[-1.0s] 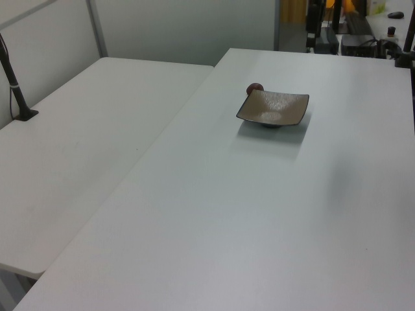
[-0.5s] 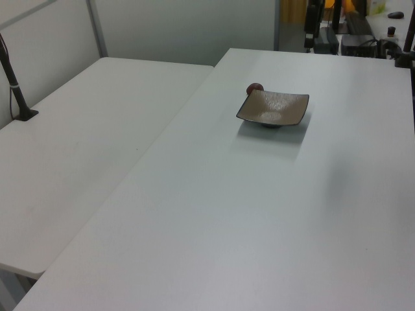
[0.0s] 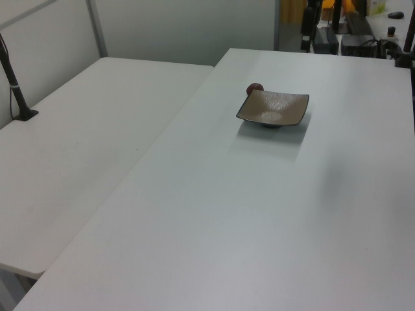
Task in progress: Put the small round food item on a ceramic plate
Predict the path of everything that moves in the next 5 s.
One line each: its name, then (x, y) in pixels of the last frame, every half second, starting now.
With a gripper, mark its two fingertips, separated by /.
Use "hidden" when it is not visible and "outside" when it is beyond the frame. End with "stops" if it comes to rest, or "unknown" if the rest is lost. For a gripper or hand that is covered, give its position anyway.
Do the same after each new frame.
gripper: (311, 40)/(305, 50) (306, 37)/(299, 47) (309, 34)/(301, 43) (308, 40)/(299, 49) (295, 39)/(283, 48) (284, 44)/(270, 52) (275, 51)/(261, 59) (268, 67)/(256, 77) (266, 77)/(254, 87) (262, 87)/(254, 95) (258, 89)/(255, 92)

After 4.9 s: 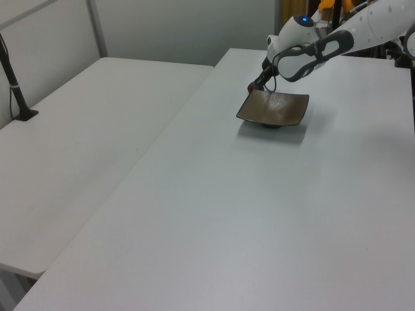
small round reddish-brown food item: (256, 89) (260, 66) (269, 51) (279, 61) (278, 93) (273, 107) (274, 111) stops
gripper: (258, 90)/(255, 92) (258, 68)/(255, 70) (271, 46)/(269, 48) (280, 66)/(279, 68) (280, 94)/(278, 97) (275, 108)/(273, 112) (277, 104)/(271, 114) (283, 72)/(277, 83) (319, 29)/(315, 39) (321, 33)/(317, 42) (308, 45)/(303, 55)

